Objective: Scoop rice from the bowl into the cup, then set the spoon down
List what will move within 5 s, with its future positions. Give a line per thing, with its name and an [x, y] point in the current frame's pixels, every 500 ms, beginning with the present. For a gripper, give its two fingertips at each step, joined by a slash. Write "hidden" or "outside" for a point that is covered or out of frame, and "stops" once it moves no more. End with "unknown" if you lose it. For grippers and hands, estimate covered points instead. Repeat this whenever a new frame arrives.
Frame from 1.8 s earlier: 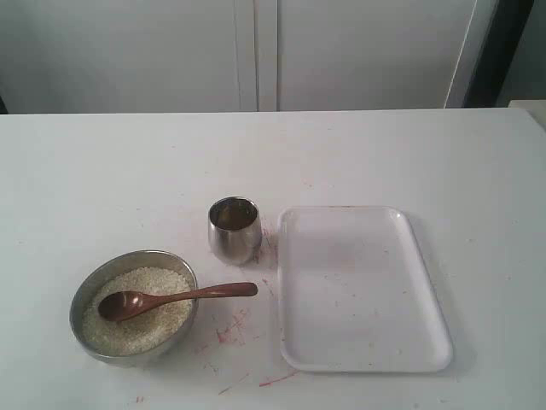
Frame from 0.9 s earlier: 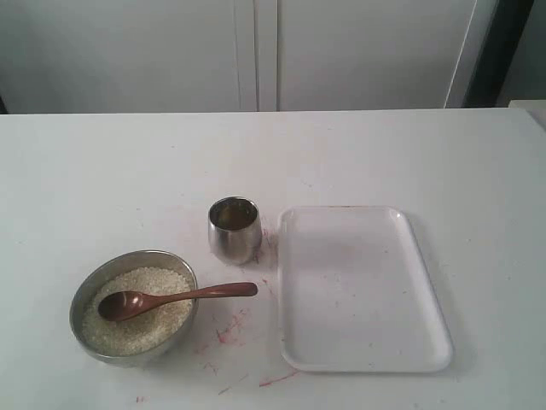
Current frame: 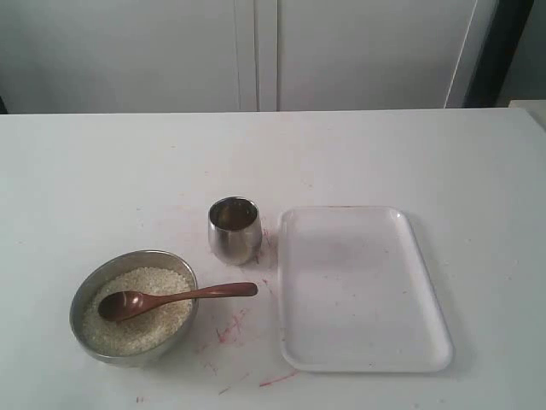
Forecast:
robot's right gripper: outside outside outside outside outside [243, 73]/[243, 73] [144, 123]/[144, 123] [135, 127]/[135, 127] [126, 120]/[126, 120] [94, 87]/[94, 87] [137, 32]/[137, 32]

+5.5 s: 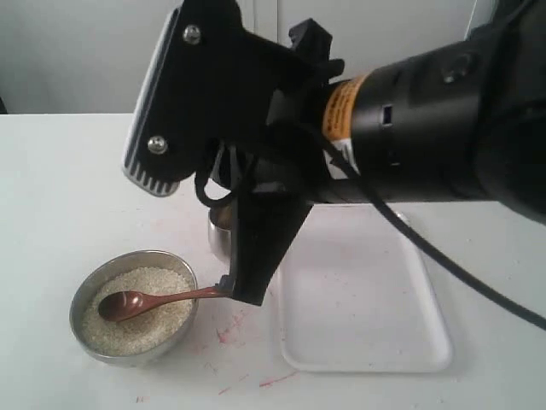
robot's right gripper: [209, 165]/[209, 165] [238, 207]/[238, 206] [248, 236]/[248, 235] [237, 232]/[237, 232] [231, 294]/[243, 253] [226, 319]/[233, 273] [231, 317]/[240, 271] [230, 314]/[240, 269] [229, 313]/[239, 267] [232, 324]/[243, 280] [236, 330]/[246, 289]

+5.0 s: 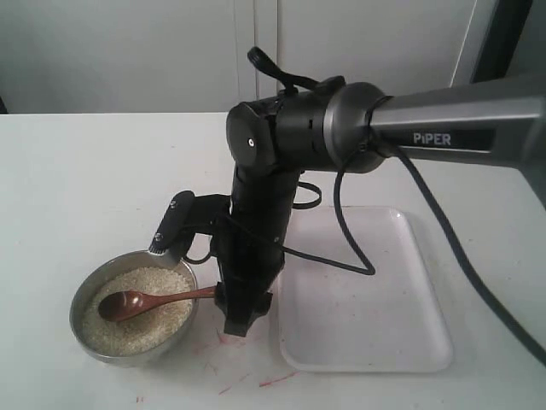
brown wooden spoon: [173, 300] [173, 300] [173, 300] [179, 287] [185, 274] [192, 263] [202, 261] [209, 263] [204, 277] [195, 289] [185, 290]
robot's right gripper: [236, 330]/[246, 289] [231, 321]/[242, 280] [235, 315]/[241, 289] [236, 309]/[240, 294] [241, 296]/[244, 281] [268, 248]/[265, 231] [259, 241]/[255, 223] [261, 257]/[257, 240] [259, 274]/[255, 256] [247, 294]/[245, 275] [244, 300]/[244, 281]

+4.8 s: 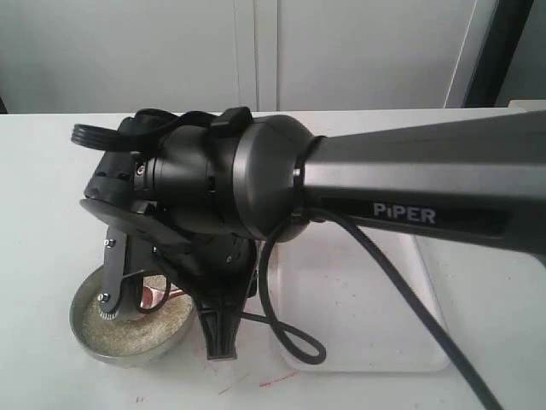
brown wooden spoon: [188, 290] [182, 290] [177, 290] [181, 281] [200, 259] [219, 237] [238, 210] [260, 188] [274, 185] [281, 187] [287, 191]
robot's right gripper: [244, 295]/[244, 277] [244, 303]/[246, 284] [241, 311]/[244, 293] [235, 302]/[240, 284] [251, 310]/[255, 292] [272, 283]/[277, 267] [295, 240]/[300, 226] [305, 220]/[311, 206] [321, 212]/[326, 198] [331, 210]/[336, 196] [337, 210]/[342, 195]

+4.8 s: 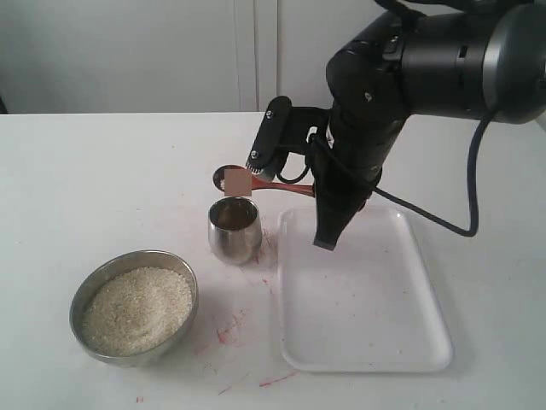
brown wooden spoon: [283, 187] [292, 198] [296, 193] [296, 190] [297, 188] [293, 186] [295, 184] [292, 184] [292, 184] [294, 183] [295, 180]
robot's right gripper: [333, 210]/[337, 196] [342, 218]/[346, 204] [351, 209]/[354, 195] [348, 201]/[350, 186] [351, 197]/[352, 182] [348, 189]/[347, 173] [348, 186]/[347, 170] [344, 183]/[342, 167] [345, 182]/[342, 167] [347, 177]/[343, 162] [344, 171]/[339, 156]

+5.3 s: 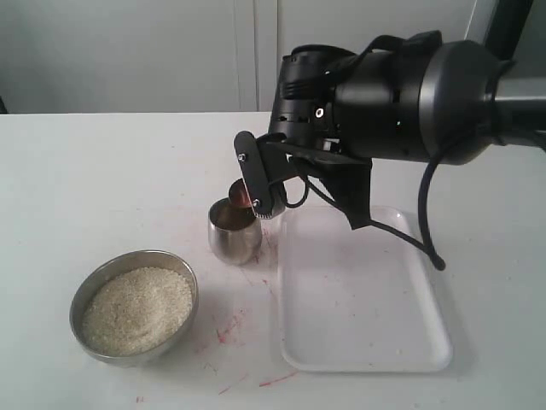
brown wooden spoon: [295, 178] [288, 171] [273, 119] [315, 90] [358, 117] [352, 162] [357, 213] [360, 249] [360, 263] [357, 266] [352, 262]
robot's right gripper: [346, 167]/[341, 151] [344, 166]/[342, 149] [318, 149]/[324, 132] [396, 126]/[411, 108] [403, 183]/[420, 171] [399, 214]/[414, 203] [404, 265]/[417, 254] [407, 292]/[419, 281] [406, 303]/[418, 292] [406, 311]/[418, 300] [393, 302]/[404, 291]

